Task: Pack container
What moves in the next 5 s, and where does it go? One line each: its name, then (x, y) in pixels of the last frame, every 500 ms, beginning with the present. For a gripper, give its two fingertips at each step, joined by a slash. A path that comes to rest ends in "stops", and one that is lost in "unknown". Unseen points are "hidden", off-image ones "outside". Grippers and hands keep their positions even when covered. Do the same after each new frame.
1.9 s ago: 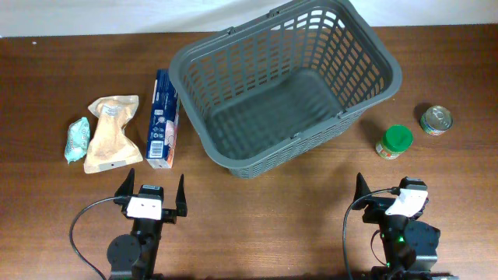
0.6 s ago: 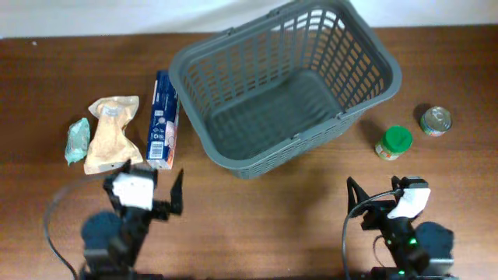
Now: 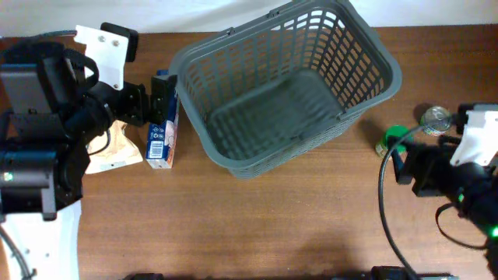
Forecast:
grey plastic basket: (285, 87) (285, 87) (285, 87) (284, 86) (283, 80) (290, 74) (295, 71) (296, 70) (296, 69) (293, 69) (290, 69)
robot's left gripper: (123, 62)/(174, 77) (159, 101)/(165, 103) (216, 162)/(216, 162) (245, 176)/(245, 176) (242, 173)/(242, 173) (232, 149)/(232, 149) (217, 128)/(217, 128) (189, 125)/(189, 125) (171, 120)/(174, 121) (113, 107)/(118, 106) (115, 106)/(120, 104)
robot's right gripper: (393, 139)/(433, 139) (403, 76)/(403, 76) (393, 62)/(393, 62) (372, 71)/(372, 71) (369, 81)/(369, 81) (369, 91)/(369, 91) (353, 95)/(353, 95) (373, 53)/(373, 53) (444, 51)/(444, 51) (430, 64)/(430, 64) (400, 61)/(400, 61)

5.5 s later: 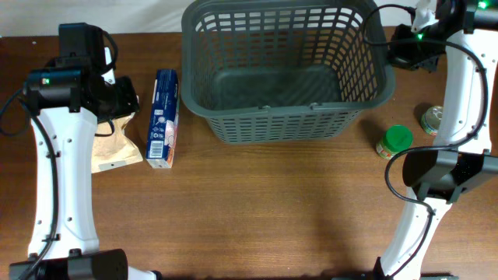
long blue tissue pack: (163, 119) (163, 119) (163, 119) (163, 119) (162, 118) (151, 83) hidden (297, 68) (286, 70) (271, 73) (268, 73)
robot's left gripper: (117, 107)/(122, 105) (107, 109)/(132, 103) (101, 96)/(142, 96) (134, 122)/(169, 126) (147, 131)/(176, 136) (157, 114)/(162, 116) outside (281, 49)/(281, 56) (260, 45)/(261, 78) outside/(191, 20) (69, 116)/(112, 117)
robot's right gripper: (385, 61)/(385, 61) (435, 68)/(435, 68) outside stops

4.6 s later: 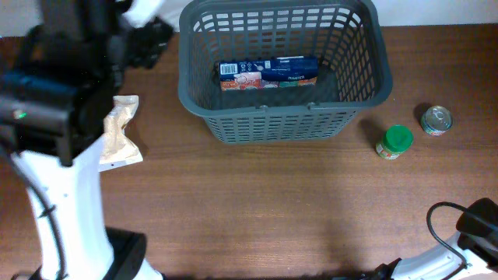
beige pouch: (113, 135) (113, 135) (113, 135) (113, 135) (113, 133) (111, 129) hidden (296, 33) (309, 86) (299, 103) (299, 103)
robot's left gripper: outside/(151, 20) (77, 134)/(118, 132) (96, 134)/(130, 131) (99, 130)/(130, 127) (100, 137)/(131, 135) (114, 138)/(114, 138) (106, 35)/(106, 35) (286, 10)/(286, 10) (315, 90)/(315, 91) (241, 26)/(263, 65) (55, 83)/(101, 84)

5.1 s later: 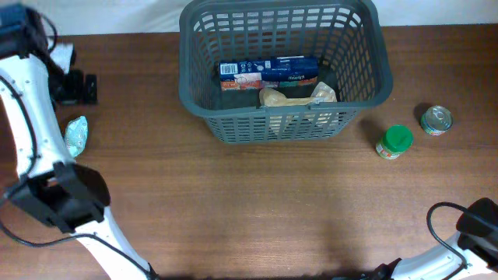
small teal packet: (74, 138) (74, 138) (74, 137) (73, 135) (72, 96) (212, 5) (249, 86) (245, 94) (241, 101) stops
robot's left gripper: (54, 104)/(96, 101) (62, 143)/(96, 135) (67, 138)/(90, 135) (72, 143)/(93, 140) (82, 91)/(83, 91) (219, 5)/(220, 7) (252, 81)/(252, 82) (244, 73)/(259, 102) (67, 4)/(125, 17) (30, 56)/(78, 46) (30, 57)/(78, 46)
robot's right gripper: outside outside outside outside outside outside outside outside outside outside (460, 87)/(491, 113)

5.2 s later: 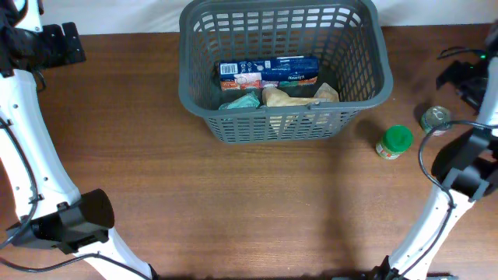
small tin can: (436, 121) (436, 121) (433, 118) (433, 118) (433, 118) (433, 118) (433, 118) (434, 119) (435, 121) (464, 78) hidden
robot's right gripper: (440, 89)/(470, 112) (423, 104)/(452, 124) (420, 109)/(447, 129) (412, 109)/(440, 128) (413, 110)/(441, 129) (415, 113)/(443, 132) (415, 112)/(443, 132) (422, 116)/(442, 131) (423, 117)/(440, 130) (443, 86)/(462, 101) (386, 13)/(417, 18)

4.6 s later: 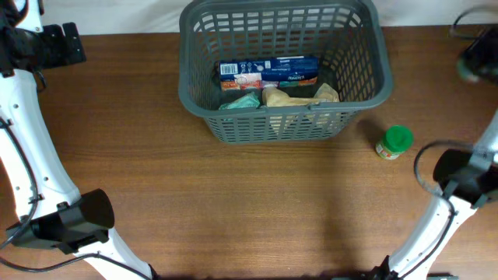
small tin can: (472, 68) hidden (304, 82) (304, 89) stops
green-lidded jar: (395, 142) (395, 142) hidden (395, 142) (395, 142) (395, 142) (395, 142) (393, 142) (392, 142) (428, 105) (414, 40)
robot's right gripper: (462, 55)/(483, 71) (353, 21)/(383, 24) (298, 72)/(321, 71) (330, 33)/(373, 35) (485, 64)/outside (390, 117)/(421, 137) (378, 130)/(407, 150) (379, 134)/(402, 151) (384, 137)/(399, 148) (414, 119)/(430, 131) (415, 17)/(440, 26)

